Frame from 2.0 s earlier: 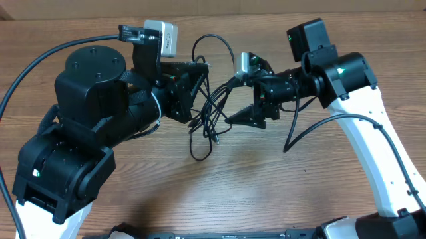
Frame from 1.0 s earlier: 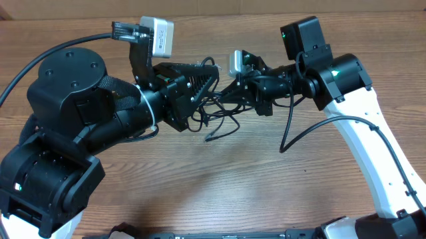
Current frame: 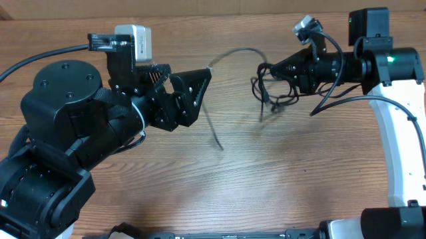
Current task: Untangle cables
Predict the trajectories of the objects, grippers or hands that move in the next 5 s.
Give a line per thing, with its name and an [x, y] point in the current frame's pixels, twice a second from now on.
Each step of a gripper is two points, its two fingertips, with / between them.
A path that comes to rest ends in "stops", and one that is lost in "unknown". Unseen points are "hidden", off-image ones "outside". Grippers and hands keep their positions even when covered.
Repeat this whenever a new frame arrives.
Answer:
thick black cable: [238, 86] [240, 86] [242, 85] [241, 85] [232, 83] [229, 83] [228, 83] [228, 90] [223, 108] [218, 100] [212, 99]
long thin black USB cable: [273, 90] [268, 92] [262, 94] [257, 96] [248, 93] [245, 93] [242, 94] [235, 104] [227, 122] [224, 120] [218, 120]
short thin black cable: [272, 93] [263, 95] [253, 98] [245, 99] [237, 97] [234, 96] [232, 98] [229, 106] [226, 119] [222, 117] [219, 117]
robot's left gripper: [171, 69]/[209, 73] [165, 78]/[203, 82] [172, 92]/[208, 101] [196, 93]/[222, 101] [217, 92]/[217, 92] [214, 90]/[220, 93] [217, 88]/[217, 88] [213, 87]/[213, 87] [214, 84]/[214, 84] [206, 72]/[206, 72] [202, 74]/[202, 74]
robot's right gripper: [271, 71]/[271, 71] [257, 75]/[257, 75] [260, 54]/[260, 54] [252, 43]/[252, 43] [236, 43]/[236, 43] [231, 41]/[231, 41] [231, 39]/[231, 39] [250, 26]/[250, 26] [274, 51]/[274, 51] [268, 88]/[281, 78] [247, 116]/[257, 106]

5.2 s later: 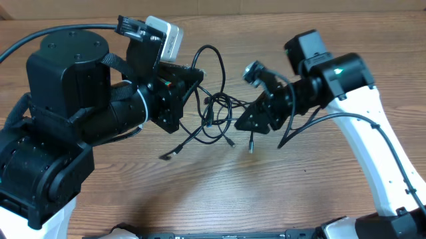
thick black cable: [210, 101] [206, 95] [198, 101] [191, 112] [188, 110] [185, 120] [178, 125] [184, 128] [186, 128] [185, 127] [184, 125]
long thin black USB cable: [214, 121] [216, 110] [230, 108] [257, 114] [255, 113] [231, 122] [208, 135] [207, 139] [208, 139] [206, 138] [205, 136]
short thin black cable: [217, 118] [219, 111] [221, 117] [230, 131] [233, 132] [216, 144] [209, 147] [210, 149] [211, 149] [210, 148] [210, 146]
robot's left gripper: [202, 75]/[202, 75] [197, 76]/[197, 77] [160, 86]/[160, 86] [136, 90]/[136, 90] [132, 92]/[132, 92] [154, 87]/[154, 87] [163, 82]/[163, 82] [174, 87]/[174, 87] [176, 88]/[176, 88] stops
robot's right gripper: [238, 127]/[246, 117] [235, 120]/[235, 120] [259, 99]/[259, 99] [315, 79]/[315, 79] [322, 67]/[348, 72] [285, 63]/[305, 61] [293, 33]/[318, 24] [244, 99]/[259, 88] [219, 131]/[236, 117] [204, 150]/[219, 138] [204, 141]/[204, 141]

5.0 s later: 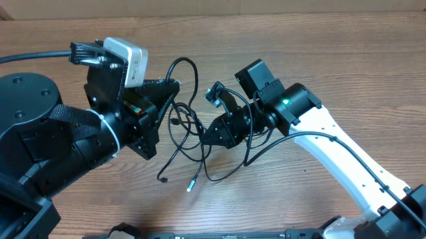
thick black cable: [184, 125] [194, 108] [202, 104] [184, 119] [172, 130] [190, 131] [198, 118] [206, 105] [207, 97] [204, 93] [209, 90]
long thin black USB cable: [205, 136] [220, 118] [239, 111] [220, 128] [197, 146] [203, 153] [206, 148] [209, 143] [211, 142] [212, 143] [213, 139]
short thin black cable: [210, 146] [220, 135] [233, 130] [224, 141] [212, 152] [212, 154] [211, 151] [211, 148] [210, 147] [210, 146] [212, 142]
robot's left gripper: [177, 85]/[177, 85] [174, 89]/[174, 89] [157, 93]/[157, 94] [152, 91]/[152, 91] [154, 92]/[154, 92] [190, 87]/[190, 87] [202, 71]/[202, 71] [206, 53]/[207, 53] [212, 35]/[212, 35] [212, 35]/[212, 35] [206, 74]/[207, 75]
robot's right gripper: [204, 141]/[204, 141] [227, 110]/[227, 110] [289, 80]/[289, 80] [302, 76]/[311, 79] [288, 83]/[299, 79] [251, 126]/[256, 112] [237, 139]/[240, 124] [222, 152]/[224, 138] [209, 138]/[213, 125] [211, 125]/[211, 125] [235, 102]/[243, 97]

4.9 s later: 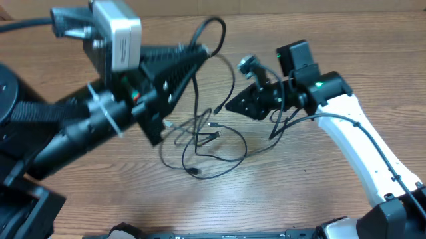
thick black cable: [202, 90] [212, 94] [216, 97] [217, 92] [218, 86] [219, 81] [217, 84] [229, 86] [267, 85] [345, 81] [406, 104]
long thin black USB cable: [213, 145] [209, 138] [205, 137] stops
robot's left gripper: [205, 53]/[205, 53] [200, 85]/[200, 85] [217, 65]/[217, 65] [217, 52]/[217, 52] [234, 52]/[234, 52] [209, 25]/[209, 25] [205, 7]/[205, 6] [198, 12]/outside [201, 22]/[199, 4] [201, 25]/[198, 12] [213, 29]/[210, 21]
robot's right gripper: [229, 107]/[230, 105] [250, 98]/[264, 91] [247, 108]/[248, 83] [240, 112]/[232, 76] [229, 110]/[216, 70] [215, 129]/[196, 92] [210, 123]/[201, 106] [207, 113]/[207, 113] [243, 66]/[243, 66] [355, 30]/[355, 30] outside

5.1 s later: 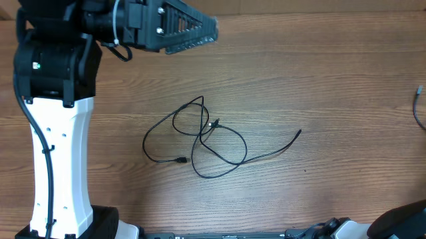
thick black cable: [421, 113] [409, 137] [409, 152] [413, 151] [406, 153] stops
long thin black USB cable: [205, 137] [205, 137] [205, 137] [205, 137] [205, 137] [205, 137] [205, 137] [204, 138] [202, 138] [206, 120] [214, 91]
short thin black cable: [210, 138] [210, 138] [210, 138] [210, 138] [210, 138] [210, 138] [210, 138] [210, 142] [210, 144] [213, 138] [218, 132]
robot's left gripper: [222, 34]/[219, 28] [231, 39]/[229, 37] [231, 38]/[228, 40] [231, 42]/[228, 41] stops
robot's right gripper: outside outside [315, 65]/[342, 66] [249, 129]/[274, 117] [224, 147]/[243, 127] [206, 143]/[222, 122] [194, 146]/[208, 124] [189, 152]/[198, 136] [190, 144]/[190, 144] [190, 112]/[190, 112] [210, 65]/[210, 65]

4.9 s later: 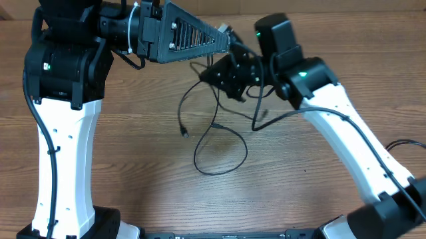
long thin black USB cable: [213, 95] [220, 78] [243, 63] [324, 43] [375, 74] [412, 104] [390, 124] [381, 133] stops
robot's left gripper: [231, 43]/[228, 41] [231, 43]/[228, 42] [231, 44]/[228, 43] [231, 43]/[228, 44] [231, 43]/[228, 44] [234, 45]/[231, 47] [220, 32]/[216, 42] [183, 29]/[180, 31] [170, 64]/[183, 63] [119, 99]/[146, 95] [86, 107]/[117, 97]
robot's right gripper: [204, 74]/[204, 74] [223, 51]/[223, 51] [275, 4]/[275, 4] outside outside outside outside [290, 33]/[323, 23] [247, 89]/[277, 79] [218, 114]/[248, 112] [198, 114]/[226, 124]

